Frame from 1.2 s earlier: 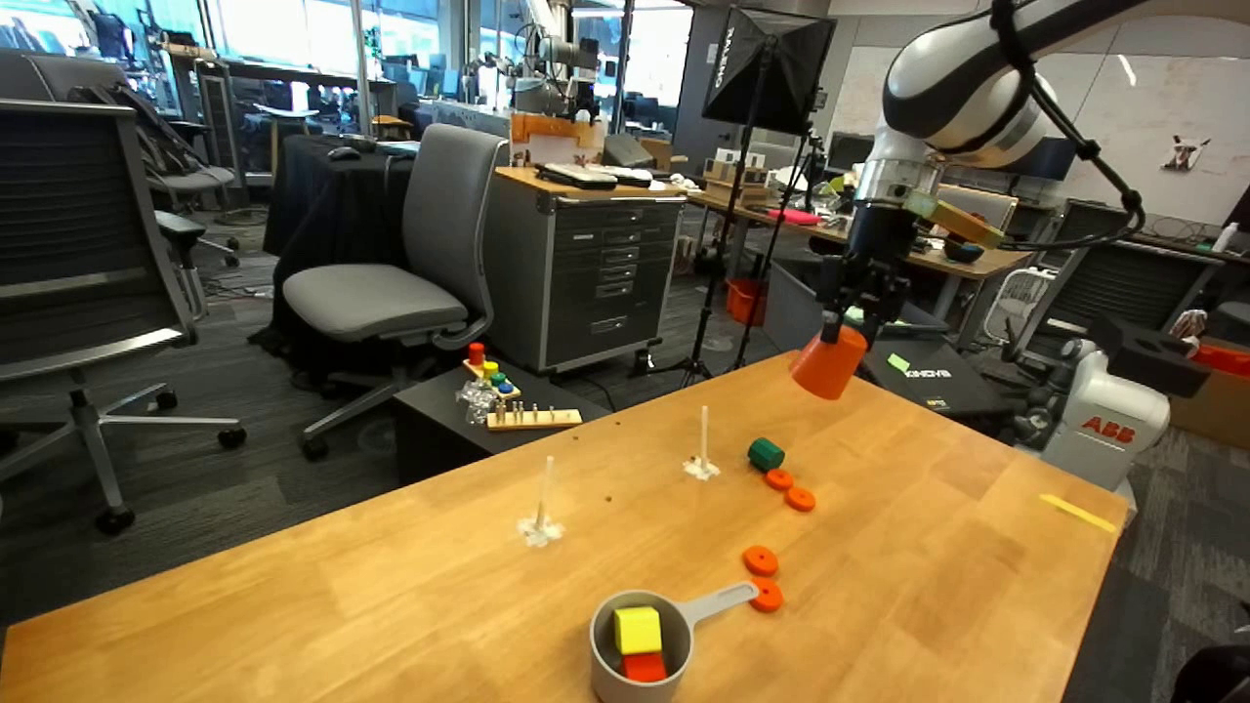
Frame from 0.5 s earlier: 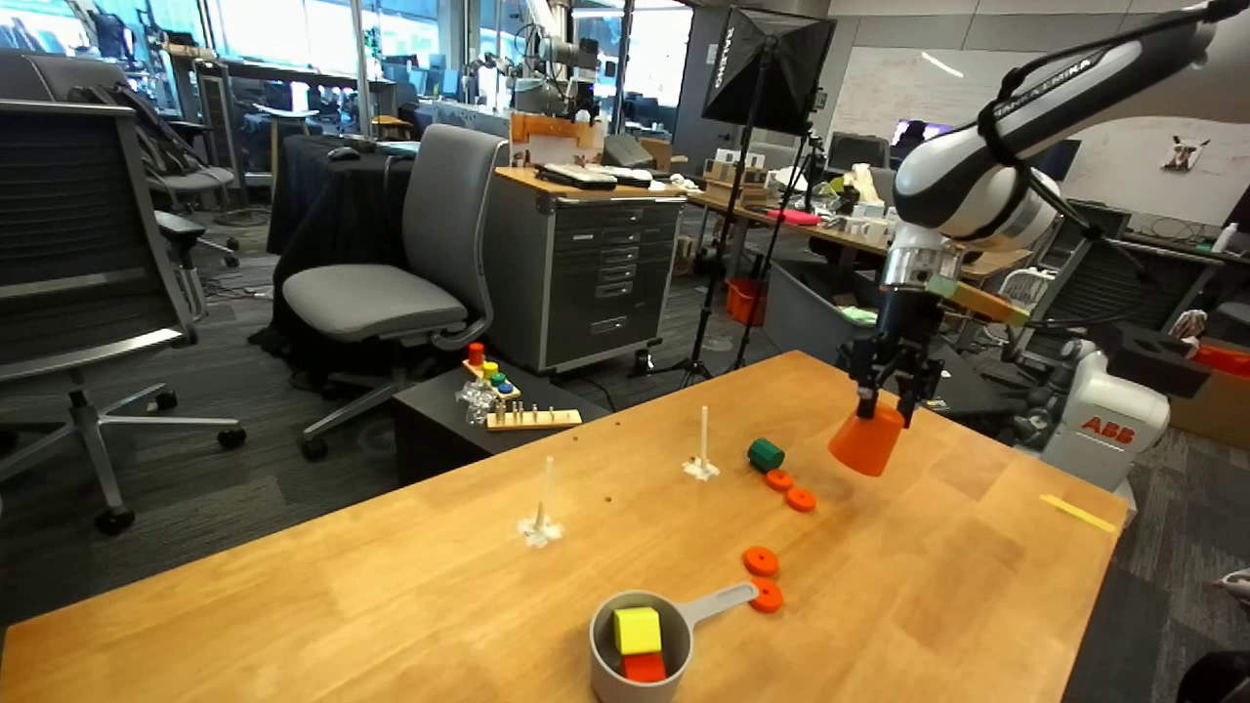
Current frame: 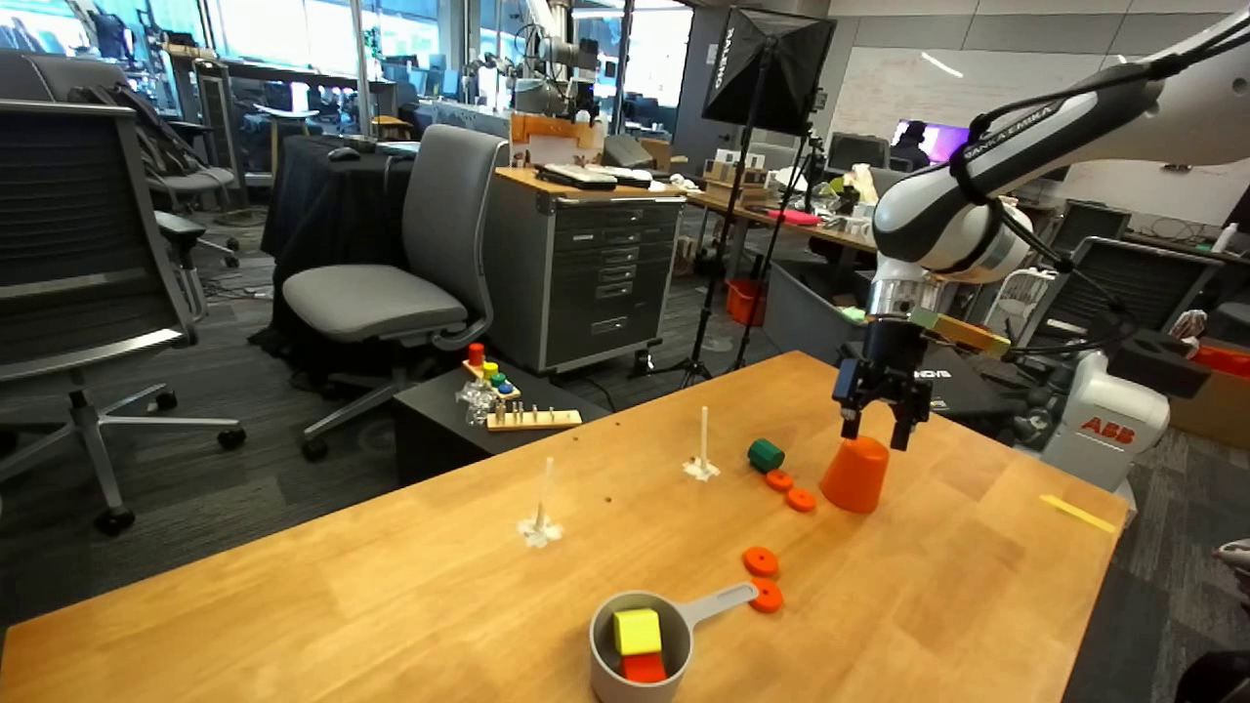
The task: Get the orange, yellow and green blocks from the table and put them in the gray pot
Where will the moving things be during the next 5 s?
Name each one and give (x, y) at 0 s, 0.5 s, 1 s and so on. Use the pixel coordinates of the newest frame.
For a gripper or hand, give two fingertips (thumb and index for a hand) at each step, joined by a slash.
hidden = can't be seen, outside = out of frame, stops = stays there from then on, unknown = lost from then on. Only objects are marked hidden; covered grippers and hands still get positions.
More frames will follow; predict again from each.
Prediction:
green block: (766, 455) (766, 455) (766, 455) (766, 455) (766, 455) (766, 455) (766, 455) (764, 454) (746, 437) (716, 356) (674, 363)
human hand: outside (1225, 482)/(1201, 491) (1197, 504)/(1174, 500) (1166, 540)/(1144, 533) (1162, 562)/(1144, 560) (1150, 583)/(1133, 581) (1146, 596)/(1133, 600) (1161, 583)/(1148, 593) (1195, 514)/(1176, 531) (1225, 467)/(1207, 486) outside
gripper: (899, 451)/(854, 442) (871, 410)/(828, 403) (850, 364)/(813, 377) (833, 365)/(796, 381) (815, 393)/(777, 410) (801, 425)/(761, 439) (790, 437)/(750, 451) (777, 453)/(749, 462) (754, 440)/(735, 440) (721, 353)/(701, 348) (677, 365)/(657, 361)

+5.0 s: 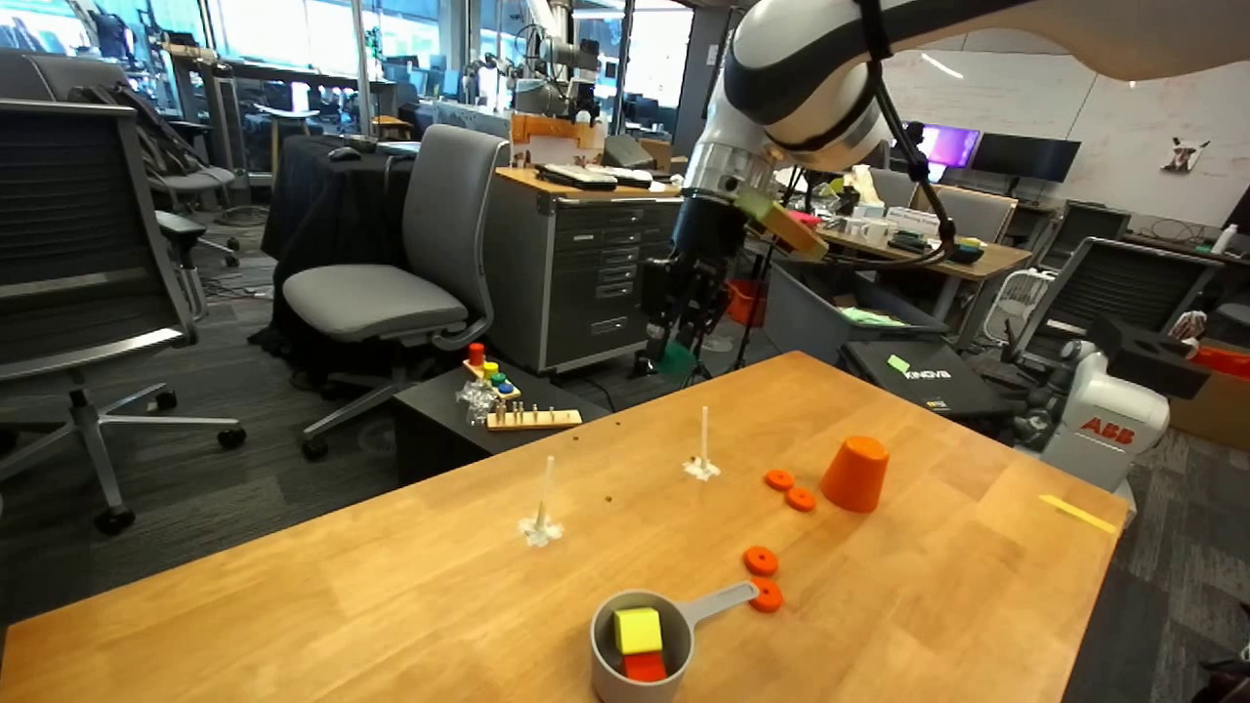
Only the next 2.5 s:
green block: (674, 363) (653, 474) (663, 561) (671, 612) (663, 625) (649, 639)
gripper: (677, 365)/(657, 361) (655, 479)/(632, 485) (668, 563)/(646, 579) (675, 607)/(655, 630) (678, 603)/(651, 640) (697, 578)/(656, 631)

